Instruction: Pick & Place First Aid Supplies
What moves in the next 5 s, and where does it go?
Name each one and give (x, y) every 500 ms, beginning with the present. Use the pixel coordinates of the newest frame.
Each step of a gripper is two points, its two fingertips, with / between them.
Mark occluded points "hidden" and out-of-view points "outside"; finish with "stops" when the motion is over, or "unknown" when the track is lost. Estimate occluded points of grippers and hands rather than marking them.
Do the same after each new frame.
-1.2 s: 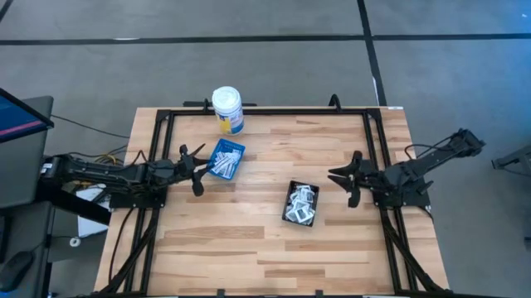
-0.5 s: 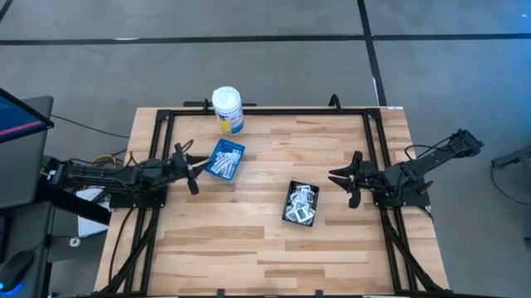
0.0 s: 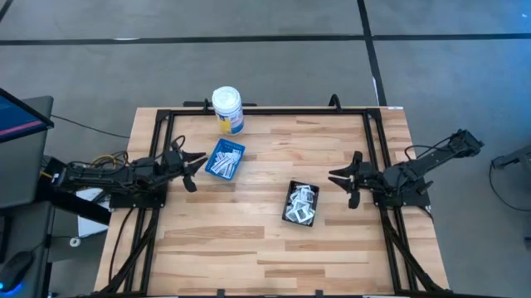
robot's left gripper: (206, 154)/(208, 158) (208, 156)/(210, 160) (212, 160)/(213, 164) (213, 163)/(215, 167) (213, 163)/(215, 168) (213, 163)/(215, 168) (213, 163)/(215, 168) (213, 163)/(215, 167) (213, 168)/(214, 173) (211, 173)/(211, 177) (212, 173)/(212, 178)

